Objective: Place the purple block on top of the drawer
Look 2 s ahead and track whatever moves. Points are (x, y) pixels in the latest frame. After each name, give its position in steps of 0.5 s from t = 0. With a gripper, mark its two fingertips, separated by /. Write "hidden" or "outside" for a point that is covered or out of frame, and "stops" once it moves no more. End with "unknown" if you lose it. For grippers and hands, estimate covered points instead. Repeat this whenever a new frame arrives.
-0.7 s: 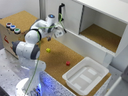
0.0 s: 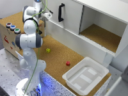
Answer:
gripper: (39, 24)/(37, 25) (33, 20)/(32, 22) (31, 21)/(31, 22) (32, 21)/(30, 23) (32, 20)/(29, 24)

